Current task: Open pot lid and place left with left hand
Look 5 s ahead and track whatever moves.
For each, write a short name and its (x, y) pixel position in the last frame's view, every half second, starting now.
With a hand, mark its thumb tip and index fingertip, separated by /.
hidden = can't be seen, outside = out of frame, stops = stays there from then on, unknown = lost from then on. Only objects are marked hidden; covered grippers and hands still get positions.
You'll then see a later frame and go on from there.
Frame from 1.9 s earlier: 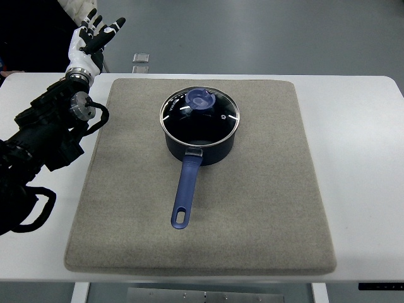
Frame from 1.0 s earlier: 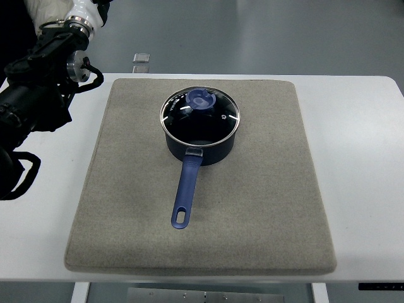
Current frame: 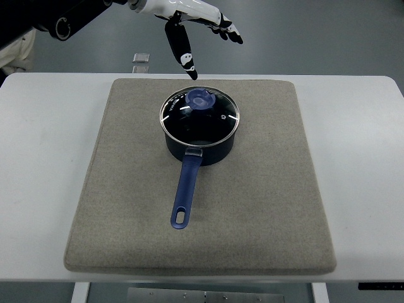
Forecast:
black and white robot hand: (195, 78)/(242, 42) (191, 92)/(237, 73) (183, 99)/(229, 85) (176, 105)/(222, 97) (176, 105)/(223, 97) (175, 106)/(224, 97) (173, 107)/(221, 97) (174, 106)/(219, 98) (178, 107)/(218, 98) (181, 107)/(217, 99) (182, 103)/(215, 95)

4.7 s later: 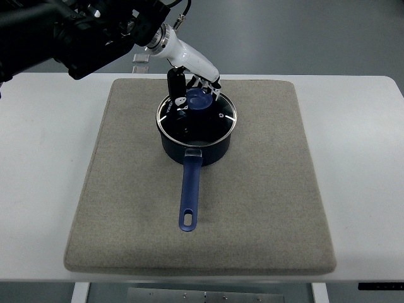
glass lid with blue knob: (196, 116) (196, 110) (191, 101) (166, 83) (130, 75) (111, 92) (106, 115) (117, 127) (127, 134) (130, 132) (136, 126)
black and white robot hand: (182, 107)/(217, 99) (182, 101)/(214, 93) (178, 93)/(207, 85) (157, 80)/(179, 70) (121, 72)/(143, 62) (103, 90)/(123, 80) (99, 113)/(119, 104) (109, 125)/(130, 117) (120, 132)/(139, 124) (124, 133)/(146, 120) (129, 120)/(169, 89)

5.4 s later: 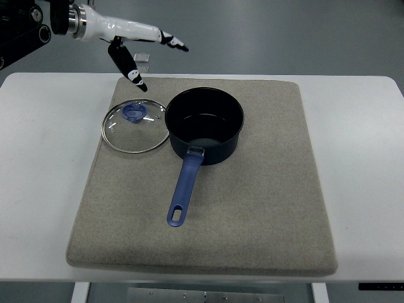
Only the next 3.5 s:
black and white robot hand: (146, 90)/(187, 51) (161, 15)/(169, 8) outside outside outside (134, 10)/(115, 5) (139, 11)/(119, 6) (146, 11)/(125, 7)

